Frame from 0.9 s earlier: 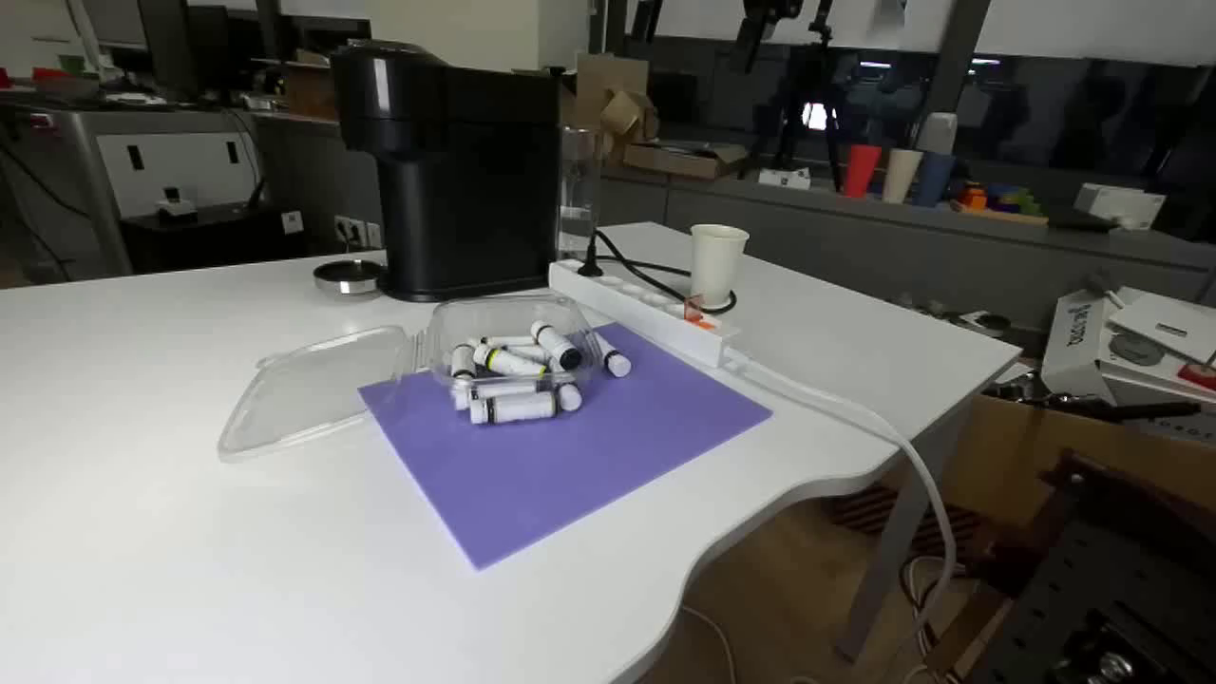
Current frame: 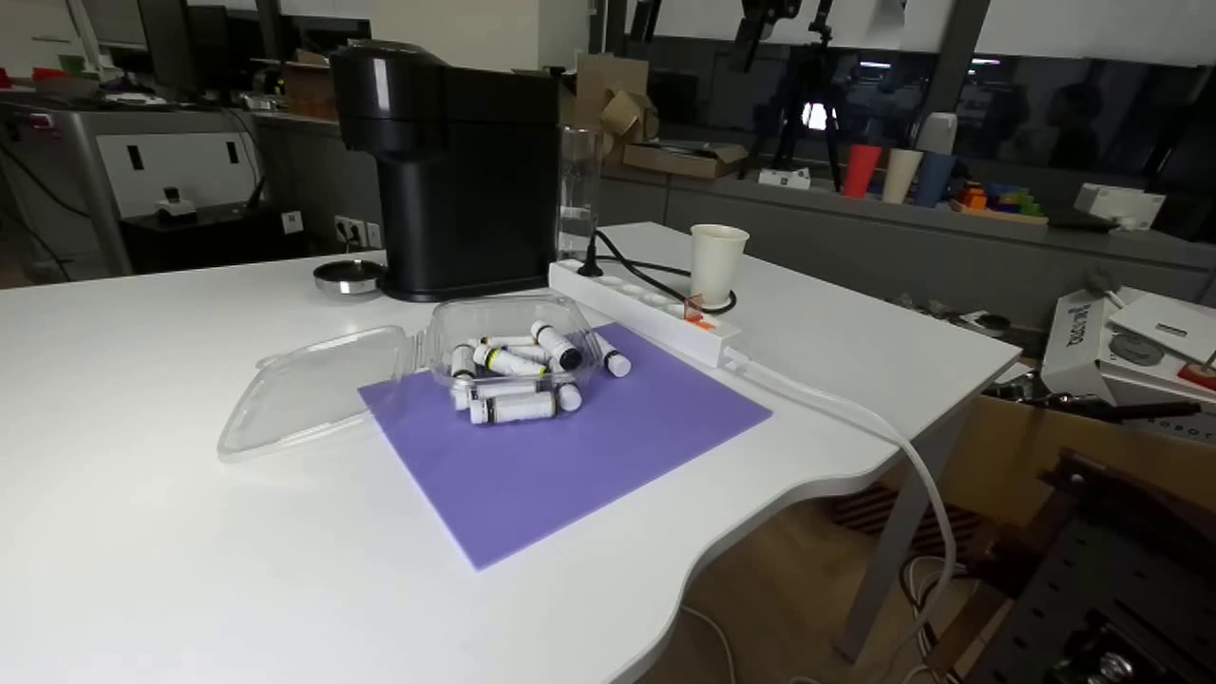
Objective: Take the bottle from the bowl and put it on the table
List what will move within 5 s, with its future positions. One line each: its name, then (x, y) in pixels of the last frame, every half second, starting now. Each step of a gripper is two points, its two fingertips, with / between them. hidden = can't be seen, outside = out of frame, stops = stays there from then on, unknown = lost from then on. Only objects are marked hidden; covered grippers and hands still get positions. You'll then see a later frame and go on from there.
white bottle with yellow band: (509, 361) (509, 361) (509, 361) (509, 361) (509, 361) (509, 361) (509, 359) (509, 358) (515, 298) (584, 230) (653, 258)
gripper: (732, 70)/(644, 44) (662, 139)/(588, 129) (572, 231)/(524, 241) (576, 240)/(536, 257) (538, 282)/(513, 318) (517, 318)/(490, 361) (508, 345)/(490, 370) (503, 349)/(494, 361) (504, 285)/(491, 293) (584, 211)/(566, 214) (652, 247)/(635, 251)

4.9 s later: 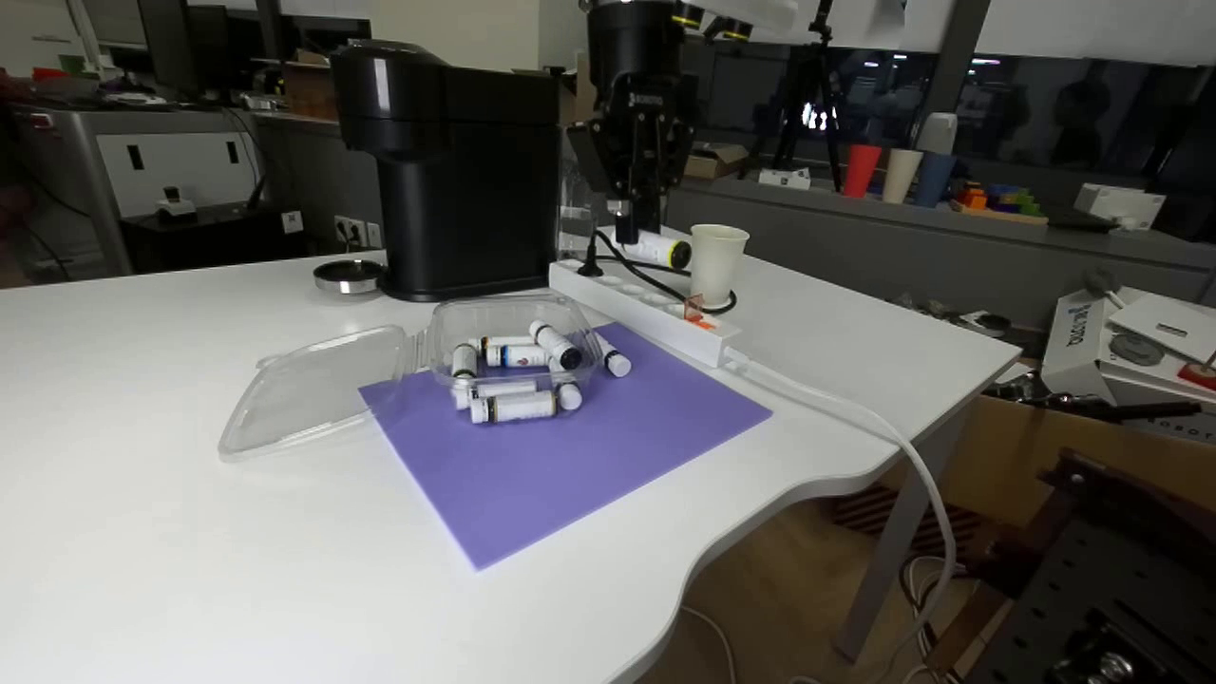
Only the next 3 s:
white bottle with yellow band: (646, 247) (701, 333) (690, 361) (674, 385) (665, 399) stops
gripper: (646, 238)/(628, 242) (696, 318)/(679, 324) (700, 372)/(683, 379) (673, 386)/(656, 392) (659, 362)/(616, 373) (670, 277)/(604, 284) (670, 216)/(599, 216)

